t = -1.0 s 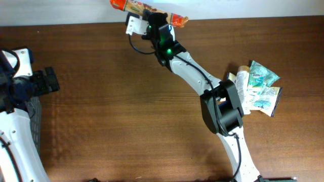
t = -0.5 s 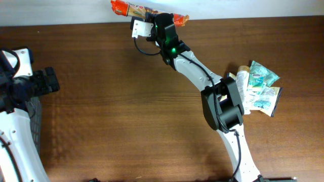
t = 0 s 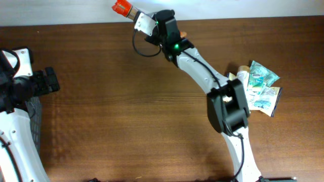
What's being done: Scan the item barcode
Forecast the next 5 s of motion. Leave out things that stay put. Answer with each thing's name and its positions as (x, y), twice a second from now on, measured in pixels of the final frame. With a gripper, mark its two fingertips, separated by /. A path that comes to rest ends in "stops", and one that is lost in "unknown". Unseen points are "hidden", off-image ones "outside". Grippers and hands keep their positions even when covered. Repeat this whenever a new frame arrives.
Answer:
orange spaghetti packet: (150, 22) (222, 72) (223, 100) stops
robot's left gripper: (22, 82)/(54, 75) (22, 82)/(54, 75) (22, 82)/(54, 75) (22, 82)/(54, 75) (22, 82)/(54, 75) (22, 82)/(54, 75) (22, 82)/(54, 75) (22, 82)/(54, 75) (22, 82)/(54, 75) (44, 74)/(79, 74) (70, 104)/(102, 105)
robot's right gripper: (146, 19)/(146, 18) (217, 61)/(217, 61) (221, 91)/(243, 92) (214, 41)/(248, 36) (228, 43)/(266, 35) (226, 45)/(262, 38) (224, 102)/(254, 95) (219, 113)/(245, 107) stops

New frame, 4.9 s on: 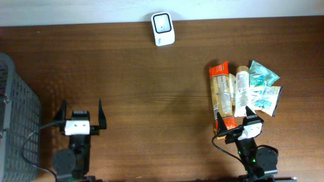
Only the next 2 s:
robot's left gripper: (66, 100)/(98, 101) (81, 112)/(110, 116) stops

